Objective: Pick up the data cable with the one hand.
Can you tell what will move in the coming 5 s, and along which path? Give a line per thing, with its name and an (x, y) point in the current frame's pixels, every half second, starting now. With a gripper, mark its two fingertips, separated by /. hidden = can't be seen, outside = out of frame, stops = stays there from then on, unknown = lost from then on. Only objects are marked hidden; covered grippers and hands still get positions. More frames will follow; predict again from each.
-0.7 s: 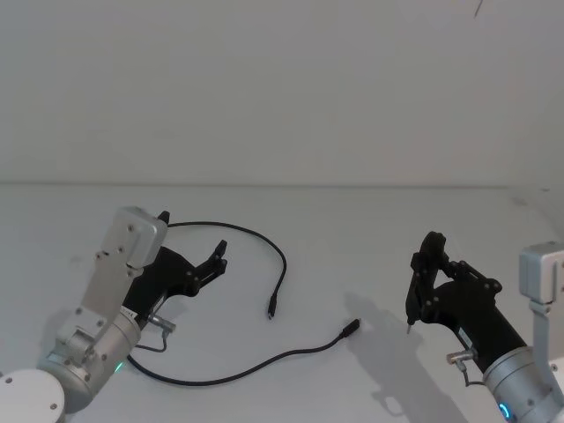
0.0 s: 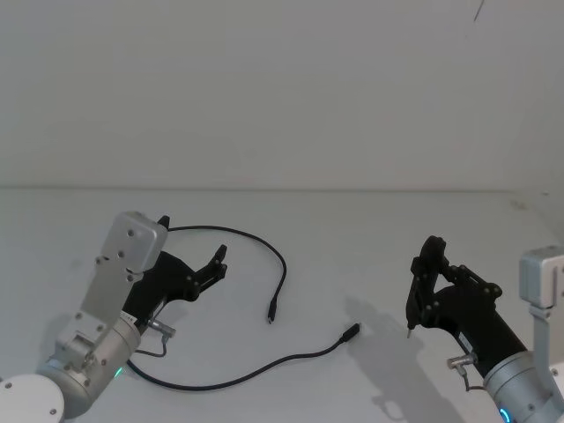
left gripper: (167, 217)/(224, 246) (168, 217)/(225, 246) (173, 221)/(228, 251) (189, 238)/(238, 275) (216, 268)/(258, 311) (244, 295)/(282, 340) (263, 308)/(299, 353) (277, 317)/(310, 360) (289, 326)/(308, 353) (295, 332)/(301, 341) (295, 329)/(299, 335)

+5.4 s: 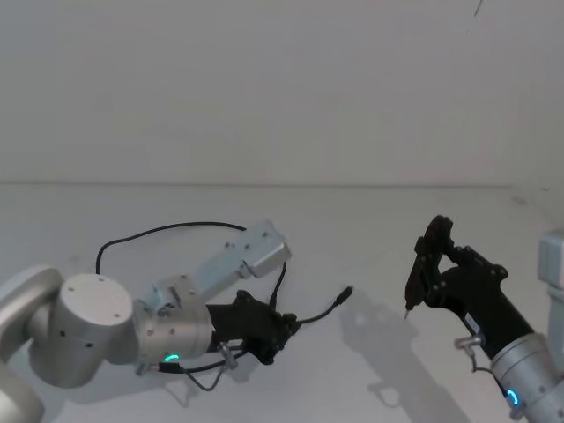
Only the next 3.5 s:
black electric screwdriver: (426, 263) (428, 234) (429, 206) (413, 207) (400, 212) (394, 215) (392, 218) (392, 219)
left gripper: (296, 318)/(299, 325) (284, 313)/(286, 320) (272, 308)/(273, 315) stops
right gripper: (420, 241)/(442, 238) (423, 211)/(444, 209) (426, 182)/(446, 181) (410, 183)/(430, 182) (397, 188)/(417, 187) (392, 191)/(412, 189) (390, 194)/(410, 192) (390, 195)/(410, 194)

